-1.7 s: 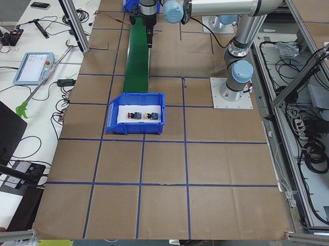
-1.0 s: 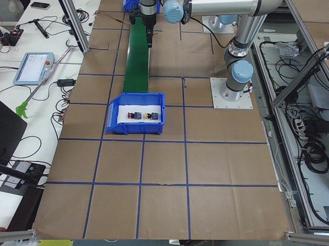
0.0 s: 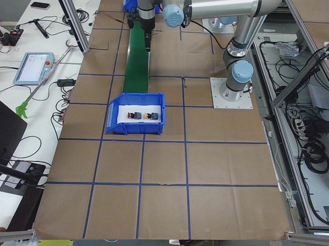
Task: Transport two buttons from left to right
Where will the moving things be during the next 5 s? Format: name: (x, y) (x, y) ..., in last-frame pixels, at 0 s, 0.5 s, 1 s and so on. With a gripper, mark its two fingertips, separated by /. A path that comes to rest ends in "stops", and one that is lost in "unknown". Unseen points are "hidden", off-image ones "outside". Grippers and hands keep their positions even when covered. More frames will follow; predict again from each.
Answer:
yellow push button: (151, 116) (151, 116) (151, 116) (151, 116) (151, 116) (151, 116) (151, 116) (151, 116) (151, 115) (150, 113) (144, 103)
robot's left gripper: (148, 52)/(149, 41) (147, 78)/(148, 65) (150, 97)/(151, 83) (148, 105)/(149, 92) (149, 112)/(149, 99) (148, 117)/(149, 105) (150, 121)/(151, 108) (151, 121)/(151, 108) (151, 118)/(151, 112) (149, 117)/(149, 111) (144, 108)/(144, 102)

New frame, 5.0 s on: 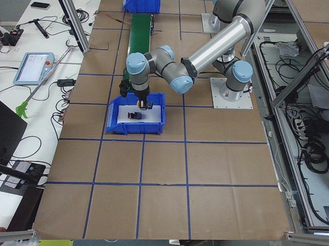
yellow push button: (145, 105) (138, 87) (132, 69) (131, 66) (134, 70) (135, 70) (136, 70) (136, 69) (136, 68) hidden hidden
robot's left gripper: (145, 109)/(145, 103) (136, 98)/(136, 92) (129, 71)/(129, 66) (133, 67)/(132, 63) (135, 73)/(134, 69) (136, 76)/(136, 72) (134, 74)/(133, 66) (134, 65)/(132, 54) (132, 63)/(131, 52) (130, 84)/(131, 71) (130, 104)/(132, 90)

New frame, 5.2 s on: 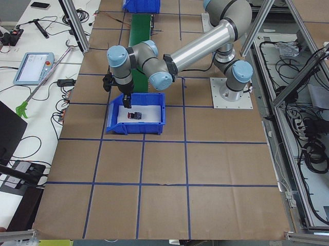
yellow push button: hidden hidden (137, 57) (137, 54) (137, 52) (138, 50) hidden hidden hidden hidden (139, 41)
red push button: (135, 116) (135, 116) (135, 116) (135, 116) (135, 115) (135, 114) (135, 107) (136, 97) (135, 85) (135, 71) (134, 65)
robot's left gripper: (130, 107)/(131, 94) (128, 112)/(129, 99) (129, 118)/(130, 105) (133, 121)/(134, 108) (134, 120)/(135, 109) (134, 117)/(134, 112) (134, 112)/(134, 106) (136, 102)/(136, 96) (133, 88)/(134, 82) (132, 72)/(133, 67) (135, 66)/(136, 61)

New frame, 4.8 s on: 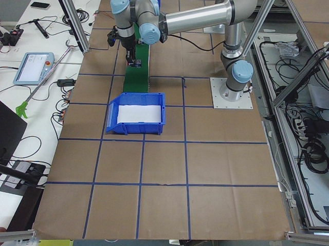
yellow push button: (139, 41) hidden hidden hidden hidden hidden hidden hidden hidden (139, 23) hidden
red push button: (134, 63) (135, 69) (135, 74) (135, 77) (135, 77) (136, 75) (136, 73) (136, 70) (137, 68) (137, 65) (137, 63)
robot's left gripper: (134, 66)/(134, 62) (136, 69)/(137, 64) (135, 77)/(136, 72) (135, 80)/(136, 76) (135, 80)/(135, 75) (131, 77)/(132, 67) (137, 67)/(138, 56) (149, 52)/(149, 42) (153, 48)/(153, 38) stops
robot's right gripper: outside outside outside (157, 2)/outside (152, 9)/(153, 3) (146, 15)/(147, 9) (141, 20)/(142, 14) (140, 26)/(141, 20) (142, 29)/(143, 23) (142, 25)/(143, 22) (142, 3)/outside

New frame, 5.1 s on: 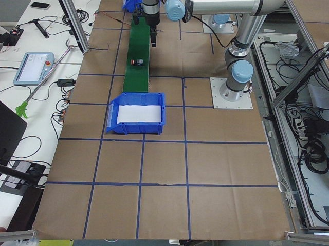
red push button: (137, 62) (137, 60) (137, 57) (137, 55) (138, 54) (138, 52) (138, 50) (138, 47) (139, 45) (139, 43) (139, 41)
robot's right gripper: outside outside outside (150, 0)/outside (153, 4)/(153, 1) (154, 4)/(153, 1) (152, 1)/outside outside outside outside (144, 0)/outside

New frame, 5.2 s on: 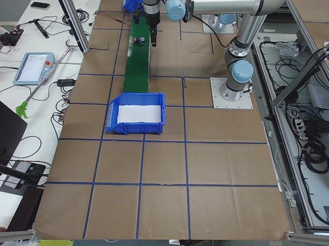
red push button: (139, 40) (139, 38) (139, 36) (139, 34) (139, 32) (140, 30) (140, 28) (140, 27) (140, 26) hidden hidden
robot's right gripper: (144, 1)/outside (144, 1)/outside (147, 5)/outside (148, 9)/(149, 2) (147, 12)/(148, 5) (143, 18)/(145, 11) (140, 24)/(142, 17) (138, 28)/(140, 22) (143, 30)/(144, 25) (145, 24)/(146, 21) (143, 1)/outside

